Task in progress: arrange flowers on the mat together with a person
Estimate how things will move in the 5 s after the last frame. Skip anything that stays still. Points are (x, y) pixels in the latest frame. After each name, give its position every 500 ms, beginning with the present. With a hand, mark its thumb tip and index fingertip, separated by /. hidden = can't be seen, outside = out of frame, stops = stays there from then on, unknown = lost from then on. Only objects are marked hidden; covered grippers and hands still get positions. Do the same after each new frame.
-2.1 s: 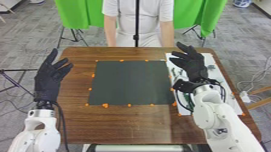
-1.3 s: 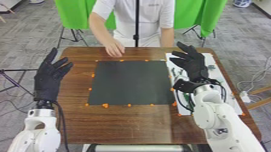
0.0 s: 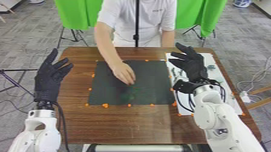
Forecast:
leafy green sprig: (130, 92) (101, 91) (104, 91) (107, 92) (110, 93) stops
left robot hand: (56, 49)/(68, 60) (56, 49)/(68, 59) (56, 49)/(68, 59) (55, 48)/(67, 59) (55, 48)/(67, 58) (53, 48)/(65, 58) (51, 47)/(63, 58) (49, 47)/(62, 58) stops
right robot hand: (176, 43)/(171, 54) (176, 43)/(171, 54) (176, 43)/(171, 53) (176, 43)/(171, 53) (176, 42)/(171, 52) (191, 54)/(190, 62) (206, 66)/(209, 73) (217, 79)/(222, 85) (221, 92)/(224, 97) (218, 99)/(222, 101) (218, 95)/(221, 96)
human hand on the left: (135, 79)/(133, 84) (110, 79)/(108, 84) (112, 79)/(109, 87) (114, 80)/(110, 89) (117, 80)/(111, 91) outside outside outside outside outside outside

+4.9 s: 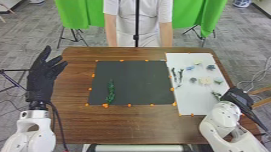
thin olive branching sprig: (221, 98) (208, 72) (159, 62) (138, 77) (137, 87) (133, 88) (127, 90) (125, 90) (126, 91) (127, 91) (128, 92)
left robot hand: (49, 46)/(61, 57) (46, 44)/(59, 56) (48, 40)/(62, 52) (51, 36)/(65, 49) (52, 36)/(66, 48) (54, 34)/(67, 46) (54, 32)/(67, 44) (54, 31)/(67, 44) (52, 33)/(65, 46) (49, 36)/(62, 49) (46, 39)/(59, 52)
right robot hand: (221, 99)/(224, 101) (208, 76)/(211, 75) (161, 65)/(164, 65) (138, 77)/(141, 79) (135, 86)/(138, 88) (130, 87)/(134, 89) (124, 88)/(128, 90) (121, 89)/(125, 90) (119, 83)/(127, 79) (118, 76)/(130, 66) (117, 69)/(133, 52)

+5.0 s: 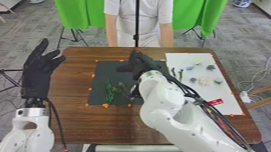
dark green forked stem: (177, 77) (177, 77) (177, 77) (171, 81) (160, 87) (152, 92) stops
left robot hand: (46, 39)/(59, 52) (47, 46)/(61, 57) (48, 53)/(62, 63) (50, 56)/(63, 66) (52, 56)/(65, 67) (55, 57)/(67, 67) (56, 57)/(68, 67) (56, 56)/(68, 66) (55, 55)/(67, 65) (54, 54)/(67, 64) (53, 53)/(66, 64)
right robot hand: (117, 69)/(133, 52) (144, 61)/(150, 55) (170, 52)/(168, 57) (180, 50)/(174, 59) (178, 51)/(172, 61) (176, 53)/(171, 64) (178, 56)/(173, 67) (191, 62)/(191, 72) (195, 64)/(201, 73) (188, 75)/(196, 79) (187, 79)/(194, 80)
human hand on the left: outside outside (124, 42)/(122, 47) (130, 53)/(128, 58) (142, 71)/(139, 76) (146, 79)/(143, 84) (123, 47)/(120, 51) outside outside outside outside

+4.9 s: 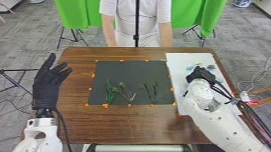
left robot hand: (53, 53)/(66, 64) (52, 53)/(65, 63) (47, 51)/(61, 62) (54, 41)/(68, 53) (57, 34)/(72, 47) (59, 37)/(72, 46) (59, 38)/(69, 45) (58, 37)/(67, 44) (58, 37)/(69, 45) (58, 36)/(71, 46) (55, 39)/(69, 49)
right robot hand: (187, 79)/(194, 80) (186, 79)/(193, 79) (171, 66)/(177, 67) (120, 69)/(125, 70) (108, 79)/(112, 82) (100, 80)/(104, 84) (95, 81)/(99, 87) (94, 83)/(97, 89) (94, 82)/(97, 88) (94, 82)/(96, 88) (102, 71)/(103, 78)

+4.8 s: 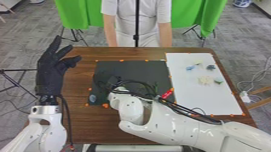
large cream flower: (205, 81) hidden hidden hidden hidden hidden hidden hidden (110, 72) (110, 75) (109, 77)
left robot hand: (59, 36)/(72, 46) (50, 43)/(65, 54) (41, 50)/(57, 62) (43, 58)/(56, 68) (48, 62)/(59, 72) (51, 64)/(63, 73) (52, 64)/(64, 74) stops
right robot hand: (94, 80)/(96, 86) (115, 58)/(115, 67) (136, 36)/(134, 47) (164, 41)/(160, 52) (179, 53)/(173, 63) (181, 58)/(176, 68) (182, 60)/(177, 70) (182, 60)/(176, 69) stops
human hand on the left: outside outside outside outside outside (196, 78)/(195, 84) (179, 76)/(177, 81) (149, 72)/(148, 77) (120, 67)/(119, 73) (106, 70)/(105, 75) (108, 54)/(107, 58)

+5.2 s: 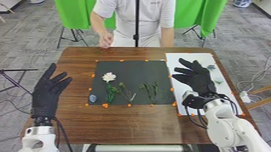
left robot hand: (54, 64)/(66, 73) (55, 64)/(66, 73) (54, 62)/(66, 72) (52, 61)/(65, 71) (51, 59)/(65, 69) (50, 59)/(63, 69) (48, 59)/(62, 69) (46, 59)/(60, 69) (41, 59)/(55, 69) (44, 56)/(58, 66) (45, 54)/(59, 64)
right robot hand: (180, 60)/(174, 69) (183, 58)/(178, 68) (208, 57)/(203, 69) (221, 62)/(224, 72) (216, 69)/(223, 77) (210, 71)/(217, 77) (206, 71)/(211, 74) (199, 68)/(204, 70) (138, 62)/(143, 64) (116, 73)/(117, 81) (114, 74)/(117, 82)

